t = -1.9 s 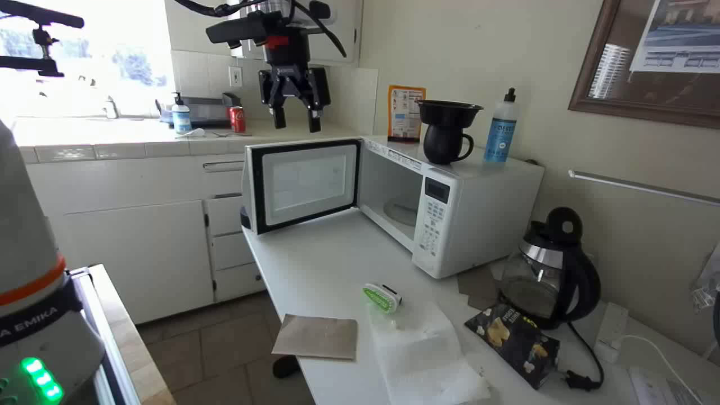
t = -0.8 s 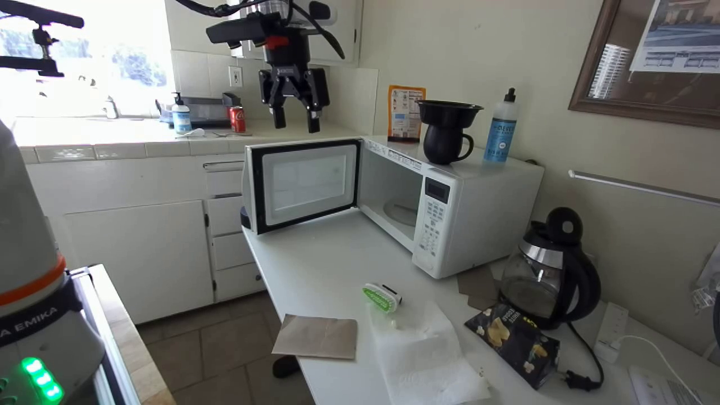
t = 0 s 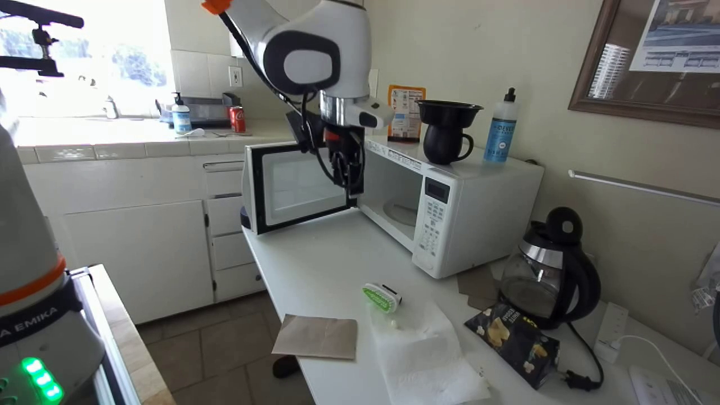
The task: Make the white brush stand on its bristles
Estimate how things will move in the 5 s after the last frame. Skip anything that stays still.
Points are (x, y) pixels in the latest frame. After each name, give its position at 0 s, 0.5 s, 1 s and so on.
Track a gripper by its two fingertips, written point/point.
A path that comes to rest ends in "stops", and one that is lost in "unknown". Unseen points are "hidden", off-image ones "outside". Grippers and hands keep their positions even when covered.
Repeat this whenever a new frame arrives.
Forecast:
white and green scrub brush: (381, 298) (381, 298) (381, 298) (381, 298) (381, 298) (381, 298) (381, 298) (381, 298) (380, 299) (380, 298) (388, 276)
gripper: (351, 205)/(338, 184) (351, 247)/(352, 227) (355, 250)/(358, 231) (382, 255)/(393, 241) (376, 276)/(391, 269) (381, 286)/(396, 280) (388, 288)/(397, 284) (387, 289)/(394, 286) (383, 293)/(388, 291) (383, 294)/(386, 293) (391, 271)/(394, 269)

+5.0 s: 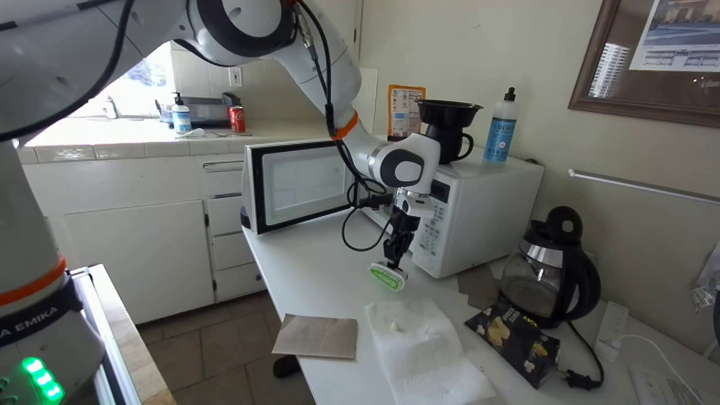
gripper: (391, 271)/(394, 269) (399, 264)/(403, 261) (405, 261)/(410, 258) (395, 256)/(400, 252) (393, 255)/(398, 252) (386, 254)/(391, 250) (385, 255)/(389, 250) (381, 260)/(385, 256) (388, 267)/(392, 262) (387, 268)/(396, 255) (380, 270)/(395, 247)

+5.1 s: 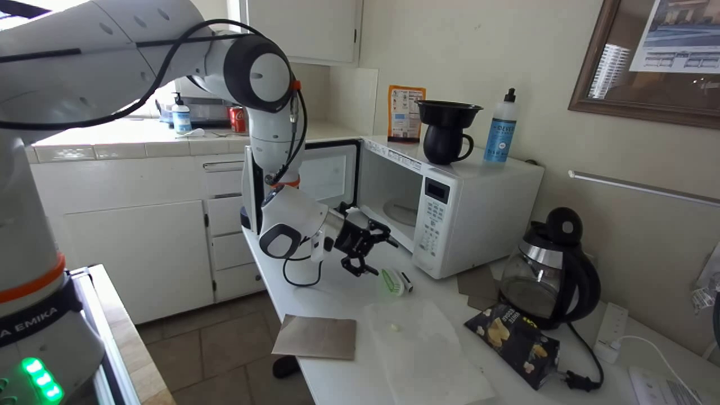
white and green scrub brush: (395, 282) (395, 282) (395, 282) (395, 282) (395, 282) (395, 282) (395, 282) (395, 281) (393, 282) (383, 282) (361, 279)
gripper: (378, 270)/(395, 245) (377, 263)/(399, 238) (377, 259)/(401, 237) (391, 262)/(405, 242) (397, 248)/(396, 229) (408, 266)/(394, 247) (414, 277)/(405, 266) (407, 274)/(407, 274) (401, 276)/(401, 276) (388, 277)/(388, 277) (367, 275)/(367, 275)

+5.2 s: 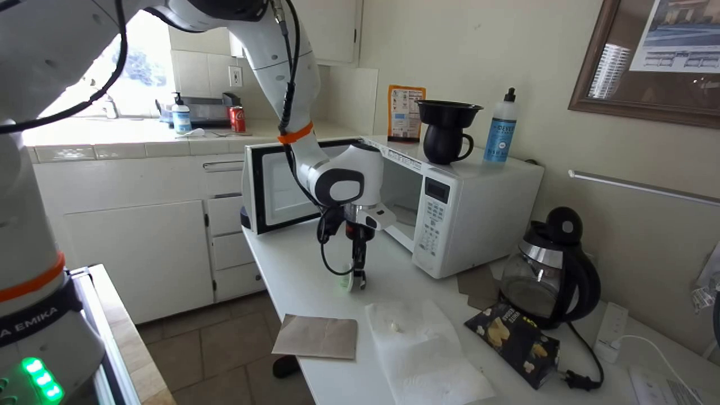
white and green scrub brush: (352, 278) (327, 273) (323, 271) (327, 269) (335, 268) stops
gripper: (357, 275)/(357, 275) (332, 273)/(332, 273) (331, 273)/(331, 273) (336, 270)/(336, 270) (343, 268)/(343, 268) (343, 260)/(343, 260) (345, 258)/(354, 250) (357, 273)/(368, 247) (361, 273)/(360, 244) (366, 270)/(362, 241) (349, 275)/(344, 246)

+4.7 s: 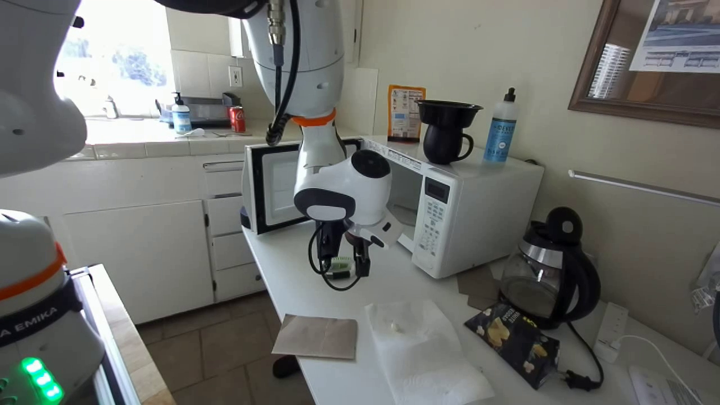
white and green scrub brush: (335, 268) (335, 268) (335, 268) (335, 268) (335, 268) (334, 264) (340, 255) (348, 248) (367, 260) (362, 270) (360, 272)
gripper: (360, 273)/(355, 244) (346, 278)/(341, 250) (345, 278)/(342, 262) (344, 277)/(342, 268) (340, 281)/(336, 267) (338, 276)/(337, 270) (347, 269)/(345, 264) (359, 256)/(356, 253) (377, 261)/(373, 261) (372, 271)/(369, 273) (371, 263)/(369, 267)

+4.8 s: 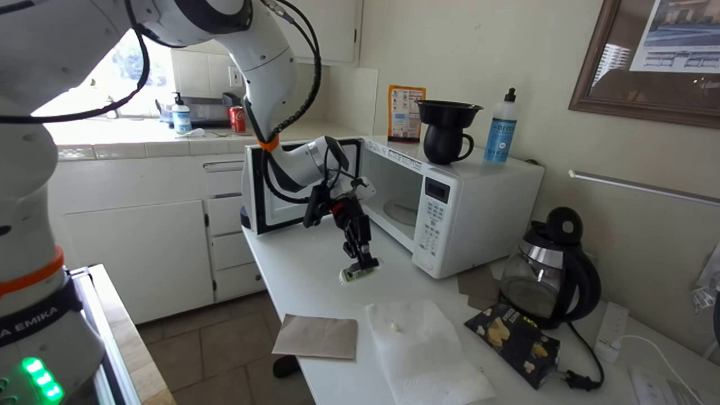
white and green scrub brush: (360, 271) (361, 273) (363, 268) (364, 270) (366, 277) stops

